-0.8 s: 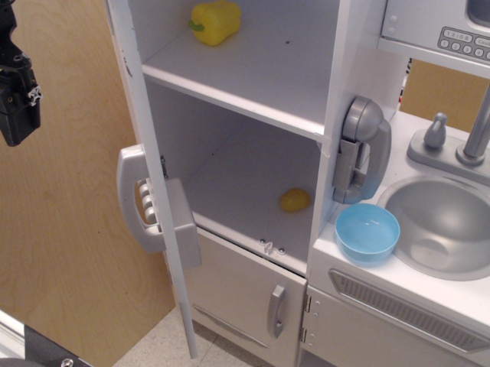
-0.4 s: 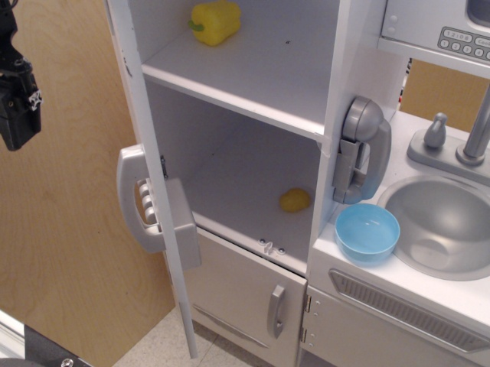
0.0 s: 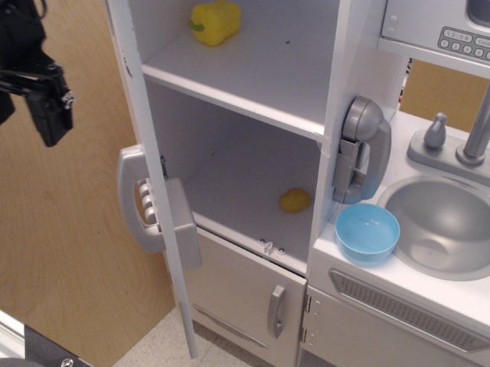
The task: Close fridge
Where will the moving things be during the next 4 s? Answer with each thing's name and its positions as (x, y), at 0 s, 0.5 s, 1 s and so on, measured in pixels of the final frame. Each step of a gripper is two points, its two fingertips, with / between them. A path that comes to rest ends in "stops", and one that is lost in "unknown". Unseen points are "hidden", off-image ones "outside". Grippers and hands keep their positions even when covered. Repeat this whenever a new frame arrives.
white fridge door with silver handle: (152, 173) (152, 173) (171, 159) (191, 146) (203, 140) (215, 135) (224, 130) (230, 127) (232, 125)
black two-finger gripper: (0, 131)/(50, 146) (32, 114)/(87, 128) (64, 109)/(121, 122) (93, 112)/(152, 125) (116, 107)/(174, 120) (137, 99)/(194, 110) (152, 90)/(210, 101) (159, 82)/(216, 91) (158, 77)/(215, 85)

